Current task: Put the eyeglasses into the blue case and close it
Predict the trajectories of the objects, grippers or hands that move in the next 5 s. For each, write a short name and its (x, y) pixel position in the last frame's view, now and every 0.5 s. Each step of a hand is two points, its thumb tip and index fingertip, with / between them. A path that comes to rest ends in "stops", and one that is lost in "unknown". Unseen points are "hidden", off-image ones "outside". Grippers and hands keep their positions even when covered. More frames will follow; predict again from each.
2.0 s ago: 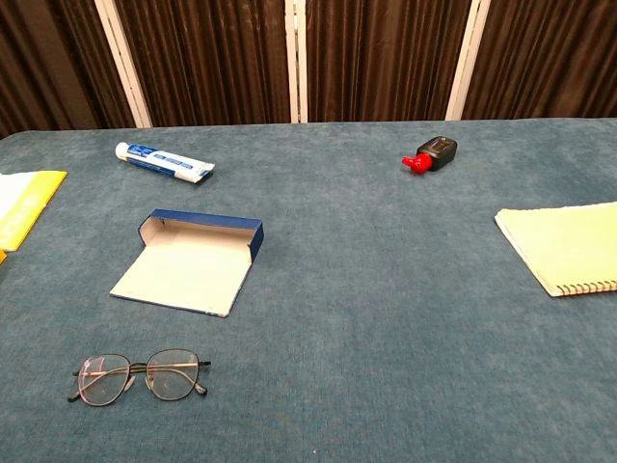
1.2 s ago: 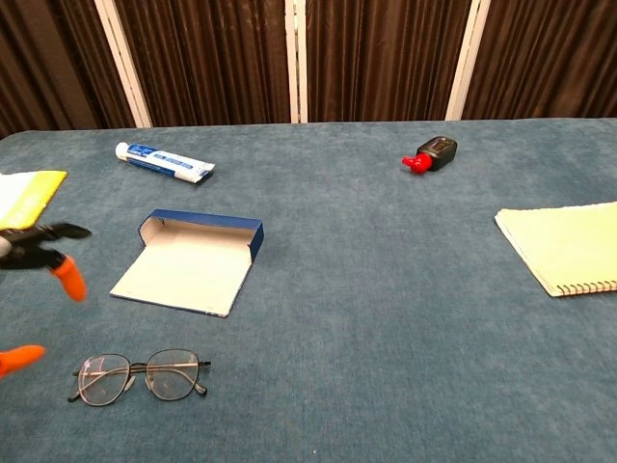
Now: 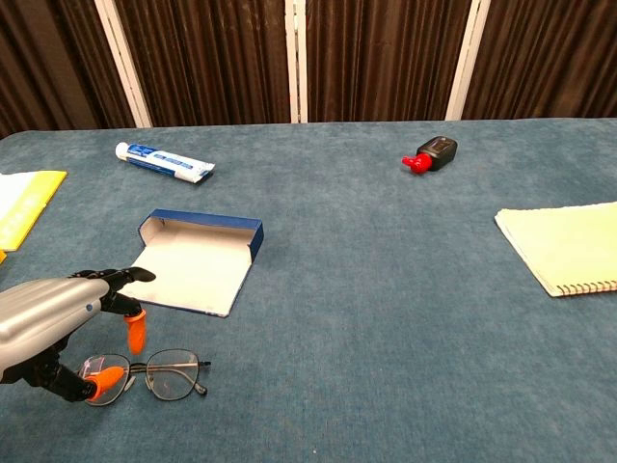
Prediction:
thin-framed eyeglasses: (140, 376) (145, 374) (144, 372) (148, 340) (161, 268) (178, 243) (193, 247) (195, 248) (196, 248) (196, 248) (199, 243)
robot hand with orange fingertips: (123, 370)/(136, 353) (135, 372)/(146, 363) (136, 368)/(142, 361) (138, 332)/(141, 332) (151, 261)/(155, 261) (171, 236)/(174, 236) (186, 243)/(192, 230) (184, 254)/(209, 180) (193, 262)/(225, 179) (202, 250)/(232, 169) (211, 238)/(239, 162)

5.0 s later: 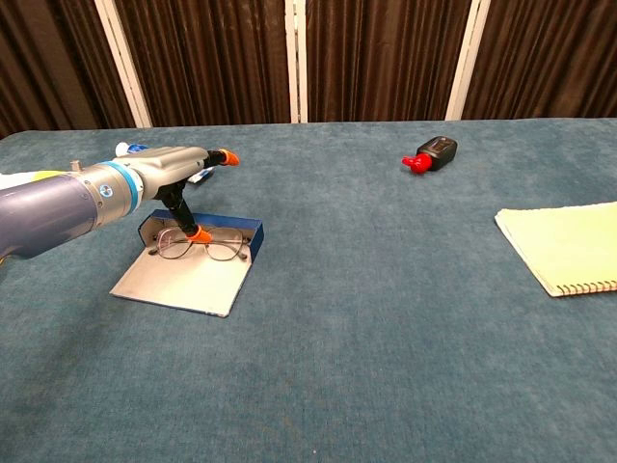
thin-framed eyeglasses: (199, 243) (200, 242) (202, 241) (208, 238) (208, 238) (208, 238) (208, 238) (208, 238) (208, 238) (209, 237) (212, 233)
blue eyeglass case: (191, 259) (191, 259) (191, 259) (191, 259) (191, 259) (191, 259) (191, 259) (191, 259) (191, 259) (192, 258) (198, 248)
robot hand with orange fingertips: (211, 238)/(239, 162) (188, 245)/(219, 169) (178, 250)/(210, 174) (186, 239)/(215, 163) (175, 239)/(207, 156) (137, 281)/(188, 185) (144, 308)/(200, 209) (165, 309)/(216, 210) (168, 311)/(217, 214) (170, 309)/(218, 213) (172, 289)/(217, 203)

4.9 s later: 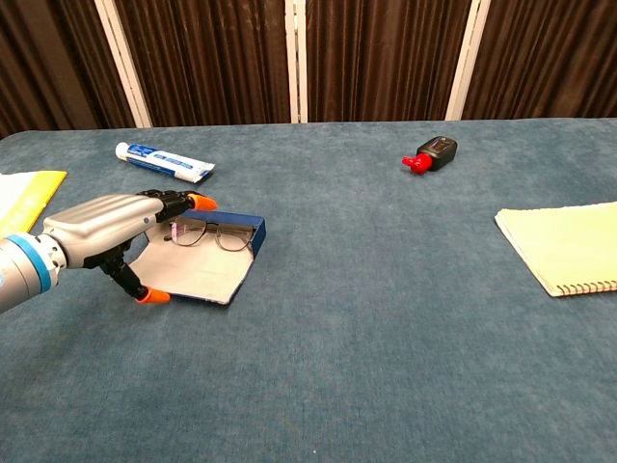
thin-framed eyeglasses: (211, 234) (216, 228) (215, 229) (205, 250) (162, 286) hidden hidden hidden hidden hidden hidden
blue eyeglass case: (196, 253) (207, 234) (206, 235) (195, 250) (153, 287) (150, 301) (155, 302) (157, 302) stops
robot hand with orange fingertips: (170, 297)/(217, 205) (181, 262)/(216, 200) (189, 263)/(205, 241) (169, 254)/(178, 248) (118, 271)/(127, 274) (138, 277)/(147, 277) (140, 284)/(182, 229) (129, 300)/(195, 214) (140, 317)/(184, 267) (142, 319)/(178, 277) (116, 283)/(171, 193)

